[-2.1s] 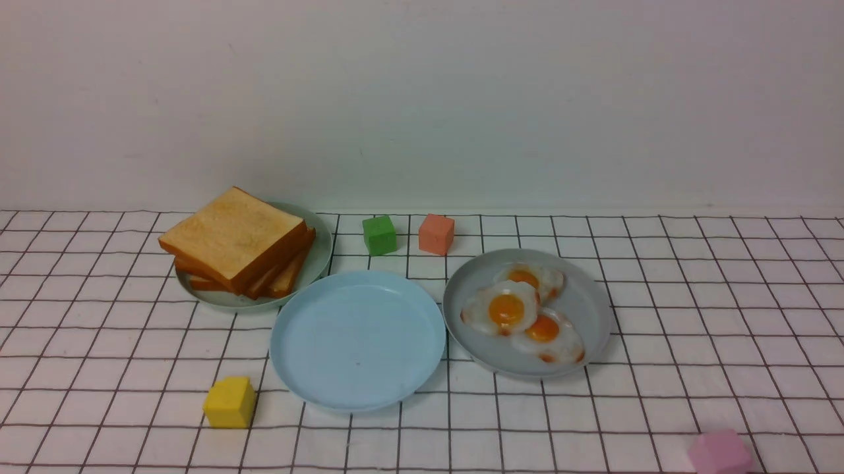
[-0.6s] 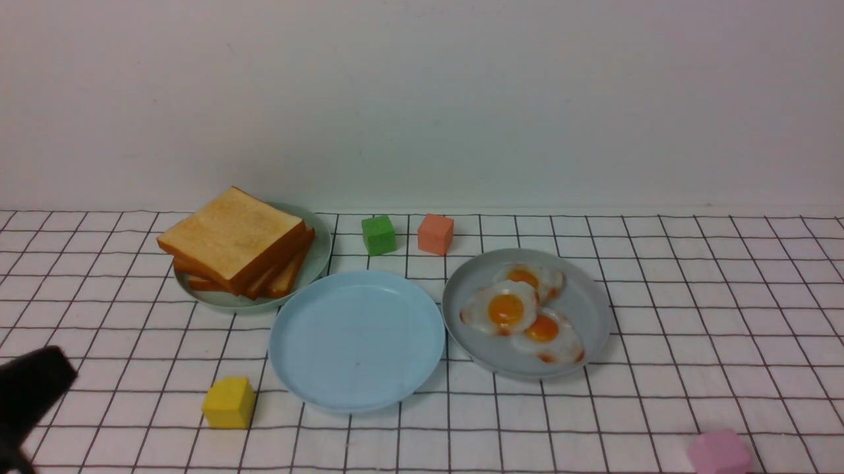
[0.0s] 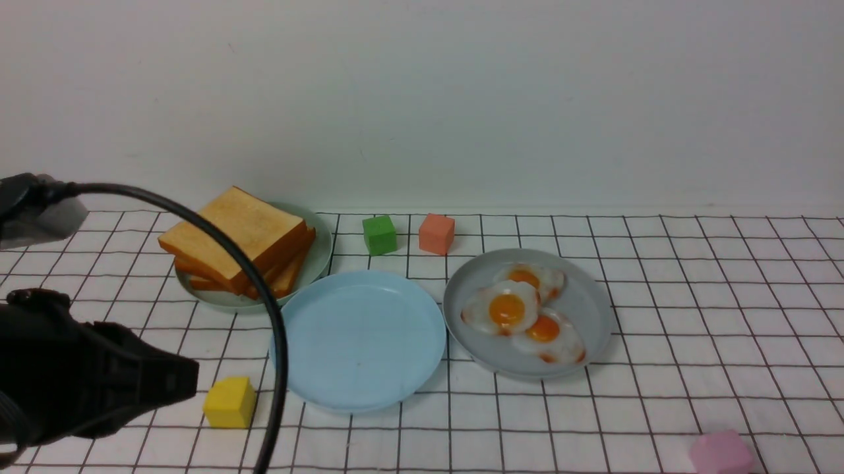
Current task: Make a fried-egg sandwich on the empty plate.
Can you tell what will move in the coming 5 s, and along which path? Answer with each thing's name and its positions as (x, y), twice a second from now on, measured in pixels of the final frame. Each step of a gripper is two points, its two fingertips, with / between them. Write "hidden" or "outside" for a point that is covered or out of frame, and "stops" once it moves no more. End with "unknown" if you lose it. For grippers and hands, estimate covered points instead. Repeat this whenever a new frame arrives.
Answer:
toast slice: (233, 237) (233, 237) (233, 237) (233, 237) (233, 237) (237, 215) (295, 248) (372, 334) (365, 343) (364, 349) (364, 350)
robot's left gripper: (186, 378)/(186, 378) (231, 314)/(231, 314) (251, 249)/(259, 252) (225, 230)/(264, 249) (231, 247)/(265, 265) (239, 231)/(249, 236) (342, 261)/(351, 268) (383, 345)/(390, 354) (362, 338)/(386, 369) (359, 243)/(360, 243) (223, 356)/(223, 356)
robot's right gripper: outside outside outside outside outside outside outside outside outside (754, 339)/(761, 336) (595, 307)/(615, 304)

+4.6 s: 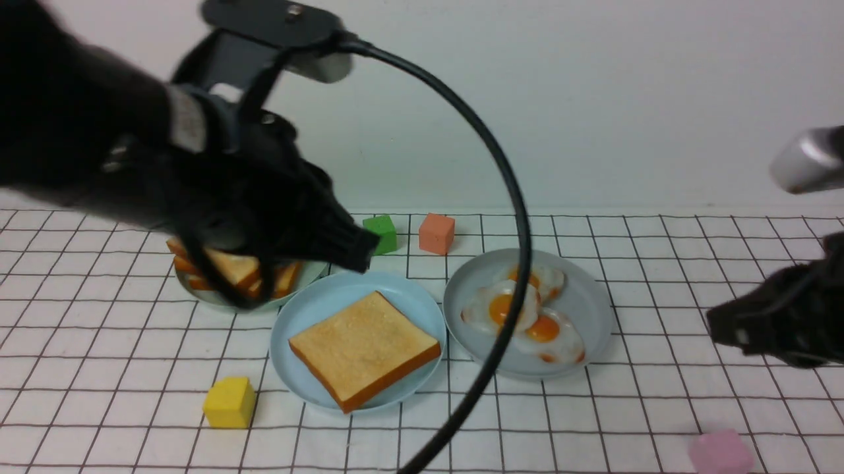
fried egg: (501, 308) (501, 308) (501, 308) (501, 308) (501, 308) (494, 308) (497, 303) (442, 280) (395, 287) (381, 322) (369, 350)
robot's left gripper: (340, 234)/(340, 234) (209, 363)/(209, 363) (204, 363)/(204, 363) (205, 363)/(205, 363) (205, 363)/(205, 363) (206, 364)/(206, 364) (206, 364)/(206, 364) (192, 354)/(192, 354) (136, 311)/(136, 311) (134, 318)/(134, 318) (215, 347)/(215, 347)
robot's right gripper: (719, 328)/(726, 326) (573, 301)/(599, 299) (523, 280)/(552, 289) (514, 290)/(542, 298) (514, 286)/(542, 294) (505, 285)/(531, 294) (510, 293)/(519, 296) (516, 236)/(523, 238) (379, 289)/(385, 293) (390, 317)/(416, 330) (572, 280)/(581, 279)

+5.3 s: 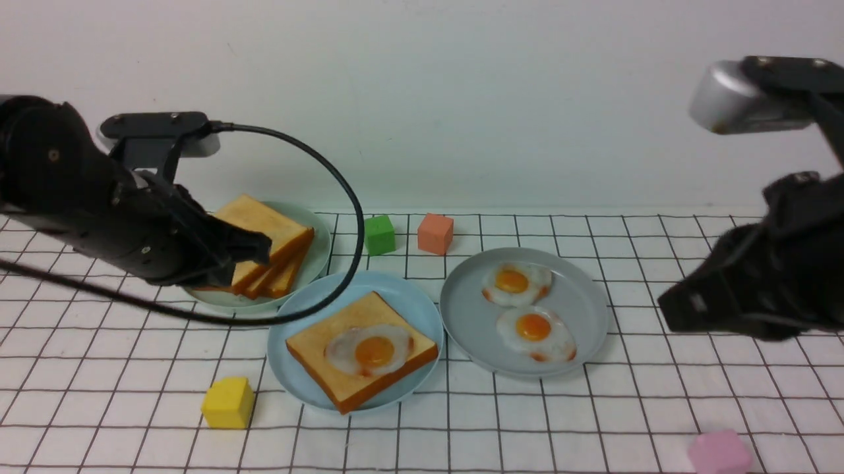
toast slice: (241, 244) (241, 244) (244, 237) (230, 225) (301, 278) (357, 321) (360, 329) (361, 337) stops
robot's left gripper: (226, 274)/(226, 274) (221, 250)/(241, 263) (225, 256)/(257, 278) (240, 266)/(242, 267) (306, 262)/(308, 264) (357, 347)/(359, 349) (358, 350)/(370, 362) (343, 344)/(366, 368) (265, 259)/(265, 259) (132, 458)/(132, 458) outside
robot's right gripper: (670, 311)/(672, 311) (756, 342)/(758, 341) (746, 346)/(750, 345) (744, 346)/(749, 344) (753, 343)/(760, 340) (766, 340)/(774, 336) (766, 342)/(775, 337) (764, 351)/(774, 345) outside outside outside

